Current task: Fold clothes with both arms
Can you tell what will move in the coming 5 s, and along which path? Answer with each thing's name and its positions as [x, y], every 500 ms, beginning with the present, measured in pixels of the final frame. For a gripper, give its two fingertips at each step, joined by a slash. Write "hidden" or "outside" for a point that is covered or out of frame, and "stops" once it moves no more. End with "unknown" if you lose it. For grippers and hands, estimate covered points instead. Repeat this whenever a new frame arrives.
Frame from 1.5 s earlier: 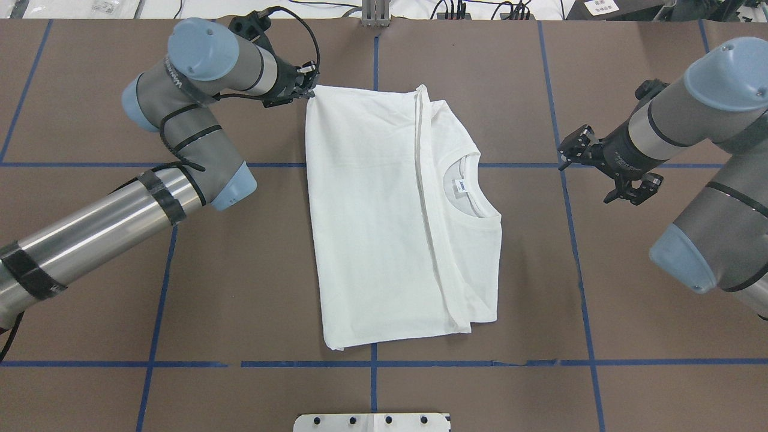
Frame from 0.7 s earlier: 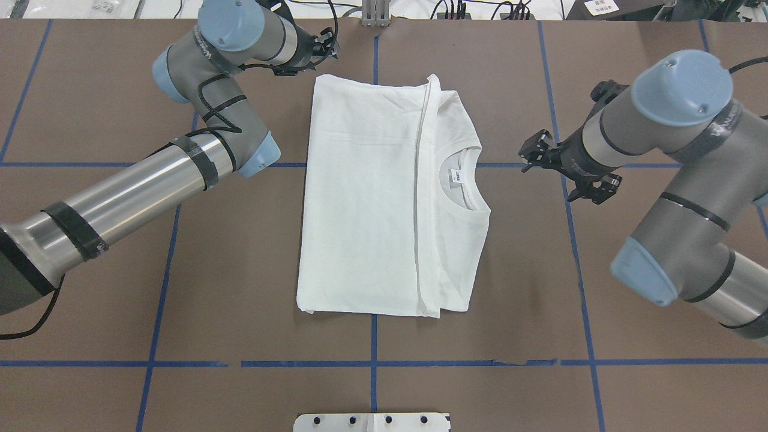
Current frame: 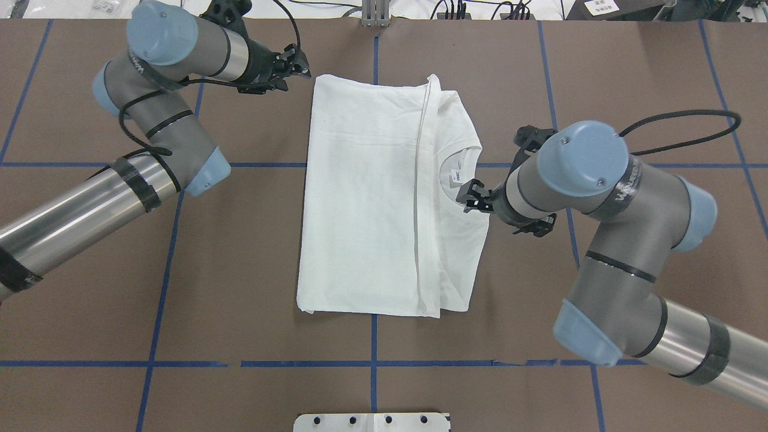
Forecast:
robot's left gripper: [268, 94]/[289, 83] [243, 104]/[265, 91] [240, 107]/[263, 93] [240, 107]/[263, 94] [241, 107]/[265, 93] [244, 104]/[269, 90] [249, 102]/[274, 86] stops
robot's right gripper: [440, 237]/[486, 250] [415, 280]/[463, 279] [409, 292]/[455, 285] [418, 298]/[464, 288] [423, 299]/[467, 289] [447, 289]/[492, 276] [485, 283]/[531, 268] [478, 230]/[525, 218] [460, 157]/[504, 150] [442, 116]/[484, 109] [434, 102]/[474, 98]

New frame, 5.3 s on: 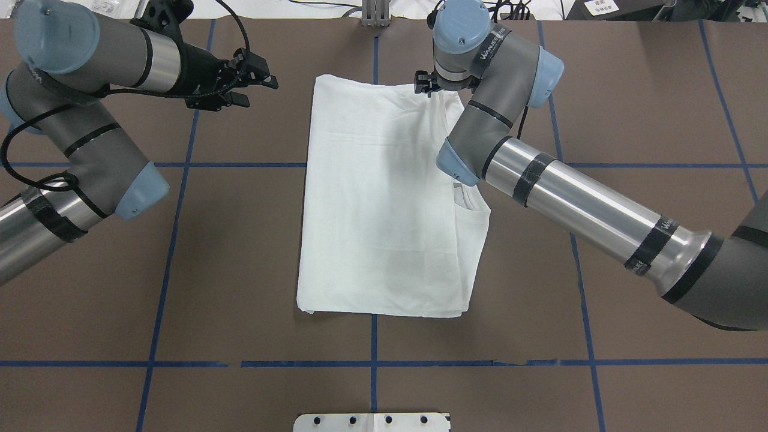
robot's left gripper: [249, 101]/[276, 84] [249, 101]/[276, 84] [249, 101]/[276, 84] [250, 101]/[277, 84] [248, 104]/[275, 87] [246, 113]/[273, 96] [240, 124]/[269, 107] stops
robot's right gripper: [431, 93]/[471, 90] [446, 85]/[486, 80] [481, 69]/[521, 63] [479, 72]/[520, 78] [470, 130]/[509, 154] [454, 217]/[485, 254] [438, 268]/[465, 308] [442, 272]/[468, 311] [445, 269]/[471, 307] [446, 274]/[470, 309] [447, 278]/[468, 309]

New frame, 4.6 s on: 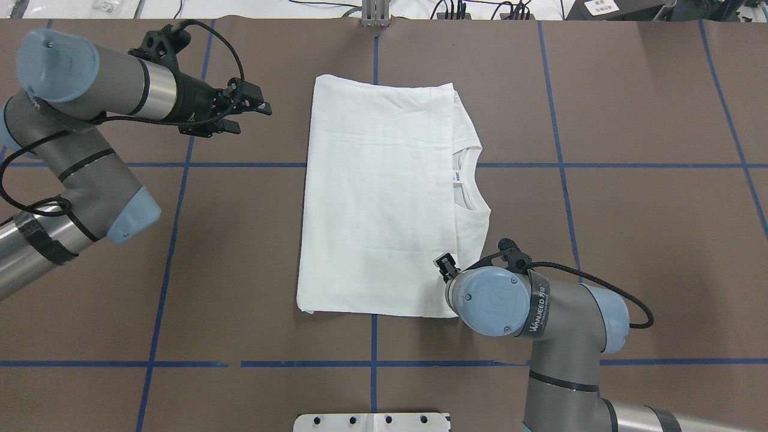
white t-shirt: [388, 199] [388, 199] [388, 199] [390, 203] [390, 203] [390, 203] [390, 203] [388, 208] [384, 220] [380, 230] [377, 233]
robot's left gripper: [241, 128]/[270, 111] [241, 129]/[270, 112] [240, 131]/[269, 113] [272, 174]/[300, 154] [307, 271]/[336, 250] [299, 305]/[329, 284] [302, 319]/[329, 301] [314, 310]/[321, 305] [313, 338]/[314, 337] [320, 364]/[321, 363] [319, 286]/[320, 286]
robot's right gripper: [447, 276]/[470, 310] [451, 284]/[463, 303] [456, 288]/[459, 292] [460, 289]/[462, 292] [461, 289]/[463, 292] [461, 289]/[463, 292] [461, 289]/[463, 292] [461, 289]/[463, 292] [455, 293]/[457, 296] [447, 314]/[450, 317] [464, 258]/[467, 262]

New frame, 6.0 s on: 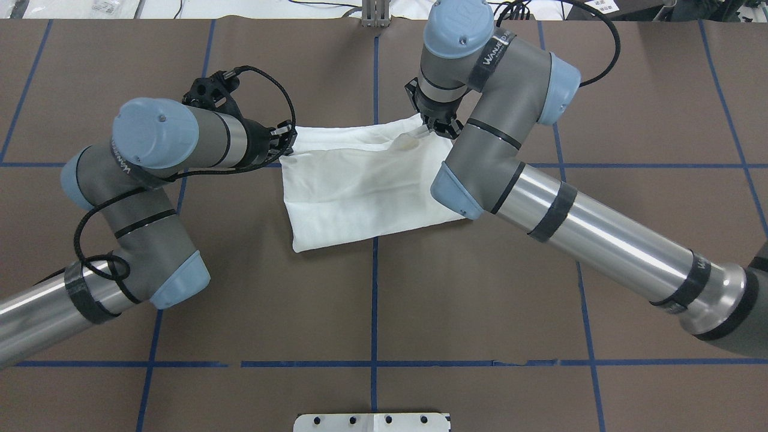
robot's left gripper: [288, 149]/[289, 148] [257, 116]/[281, 104] [237, 109]/[273, 94] [178, 109]/[216, 112] [69, 98]/[102, 114] outside/[2, 122] outside outside outside outside outside
robot's right gripper: [428, 128]/[430, 131] [438, 93]/[452, 101] [483, 57]/[522, 71] [590, 70]/[634, 76] [696, 105]/[744, 106] [764, 136]/outside outside outside outside outside outside

